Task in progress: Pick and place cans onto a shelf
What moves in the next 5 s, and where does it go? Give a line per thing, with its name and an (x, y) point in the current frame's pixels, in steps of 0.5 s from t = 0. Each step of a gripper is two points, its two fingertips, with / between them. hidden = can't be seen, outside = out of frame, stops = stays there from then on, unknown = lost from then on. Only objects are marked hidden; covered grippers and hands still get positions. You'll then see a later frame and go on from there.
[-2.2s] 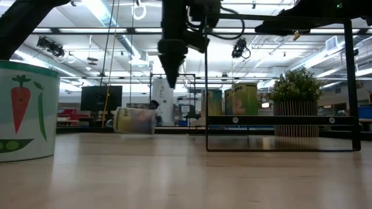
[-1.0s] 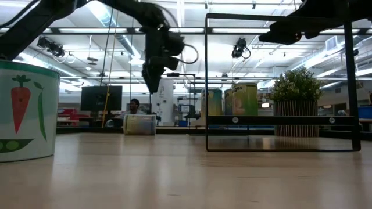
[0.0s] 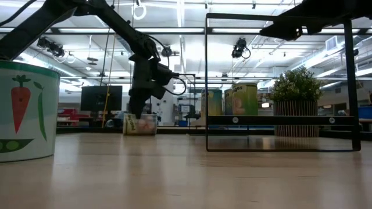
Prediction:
yellow and blue peaches can: (140, 124) (144, 125) (145, 125) (143, 124) (142, 93) (177, 63) (194, 54) (204, 43) (215, 48) (225, 55) (230, 55)
robot's left gripper: (137, 122)/(139, 119) (141, 124)/(145, 121) (143, 131)/(145, 132) (135, 131)/(138, 131) (130, 104)/(140, 90) (169, 80)/(175, 57) (192, 75)/(194, 50) (195, 62)/(201, 32) (221, 62)/(219, 37) (226, 72)/(223, 67) (227, 68)/(224, 72)
robot's right gripper: (272, 24)/(259, 34) (272, 24)/(259, 33) (272, 23)/(259, 33) (271, 22)/(259, 32) (263, 28)/(254, 34) (258, 29)/(251, 34) (254, 34)/(251, 32) (246, 35)/(244, 16) (244, 34)/(247, 21) (252, 25)/(253, 27) (249, 22)/(249, 25)

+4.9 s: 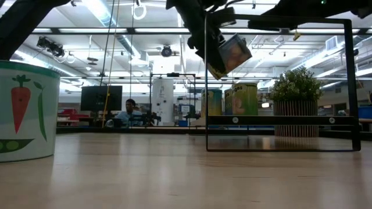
yellow and blue peaches can: (228, 56) (235, 50) (239, 46) (242, 42) (243, 41) (244, 40) (245, 33) (238, 22) (225, 13) (212, 3) (208, 1)
robot's left gripper: (229, 68)/(225, 71) (234, 58)/(234, 65) (239, 52)/(240, 61) (244, 47)/(244, 56) (245, 45)/(245, 55) (235, 36)/(237, 49) (208, 28)/(211, 21) (186, 60)/(185, 55) (187, 45)/(193, 36) (194, 18)/outside (194, 9)/outside
robot's right gripper: (247, 26)/(247, 28) (248, 41)/(251, 38) (248, 35)/(251, 31) (248, 35)/(250, 31) (247, 34)/(249, 30) (247, 33)/(249, 30) (251, 28)/(253, 26) (250, 22)/(252, 23) (235, 3)/(237, 13) outside outside/(218, 4)

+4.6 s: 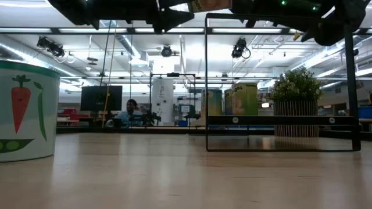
yellow and blue peaches can: (209, 1) (208, 1) (206, 0) (203, 0) (201, 0) (199, 0) (197, 35) (197, 63) (201, 81) (205, 97) (208, 100)
robot's left gripper: (194, 15)/outside (194, 9)/outside (193, 12)/outside (199, 5)/outside outside outside (201, 17)/(205, 2) (196, 68)/(203, 58) (209, 85)/(216, 78) (209, 96)/(216, 91) (212, 98)/(219, 95)
robot's right gripper: outside outside/(217, 7) (214, 0)/(213, 12) outside/(210, 7) (209, 0)/(209, 10) (209, 3)/(209, 12) (217, 24)/(219, 31) (247, 18)/(248, 22) (254, 17)/(253, 21) (261, 36)/(258, 36) (260, 35)/(258, 35)

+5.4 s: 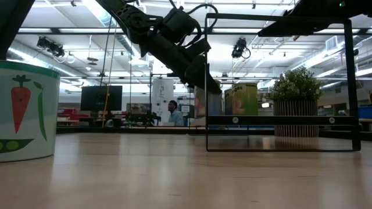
yellow and blue peaches can: (208, 100) (208, 100) (208, 100) (208, 100) (208, 100) (220, 101) stops
robot's left gripper: (215, 93)/(221, 92) (223, 80)/(230, 79) (213, 59)/(217, 59) (193, 79)/(195, 85) (188, 90)/(195, 94) (190, 93)/(199, 96) (193, 94)/(200, 95) (195, 92)/(204, 92) (195, 88)/(206, 88) (197, 91)/(209, 90) (196, 94)/(209, 97)
robot's right gripper: (260, 35)/(257, 35) (260, 34)/(257, 35) (261, 36)/(258, 37) (261, 36)/(258, 37) (260, 35)/(258, 36) (261, 35)/(257, 36) (259, 59)/(267, 57) (263, 85)/(271, 78) (261, 99)/(272, 90) (256, 97)/(266, 89) (256, 97)/(265, 88)

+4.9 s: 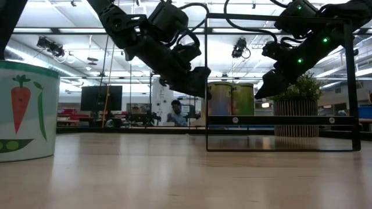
robot's left gripper: (198, 95)/(211, 97) (196, 90)/(208, 93) (199, 93)/(212, 96) (198, 93)/(210, 97) (198, 91)/(209, 96) (188, 73)/(194, 69) (127, 55)/(117, 15) (139, 24)/outside (145, 34)/(136, 13) (146, 34)/(139, 13) (140, 40)/(132, 22)
robot's right gripper: (256, 97)/(265, 88) (257, 99)/(266, 89) (255, 99)/(263, 91) (257, 100)/(264, 90) (255, 97)/(264, 86) (256, 75)/(263, 69) (263, 18)/(259, 28) outside outside outside outside

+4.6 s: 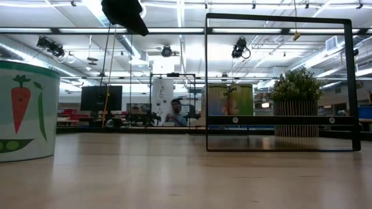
short green peas can: hidden hidden hidden hidden hidden hidden (370, 30) (316, 50) (277, 84) (263, 101) (259, 107)
robot's left gripper: (146, 34)/(139, 13) (141, 40)/(132, 22) (141, 40)/(132, 23) (140, 41)/(132, 23) (140, 41)/(132, 23) (140, 41)/(132, 23) (140, 41)/(132, 23) (142, 41)/(137, 25) (143, 42)/(141, 26) stops
robot's right gripper: outside outside outside outside outside outside outside (316, 53)/(318, 53) (261, 81)/(270, 82) (253, 106)/(263, 104) (250, 105)/(262, 103)

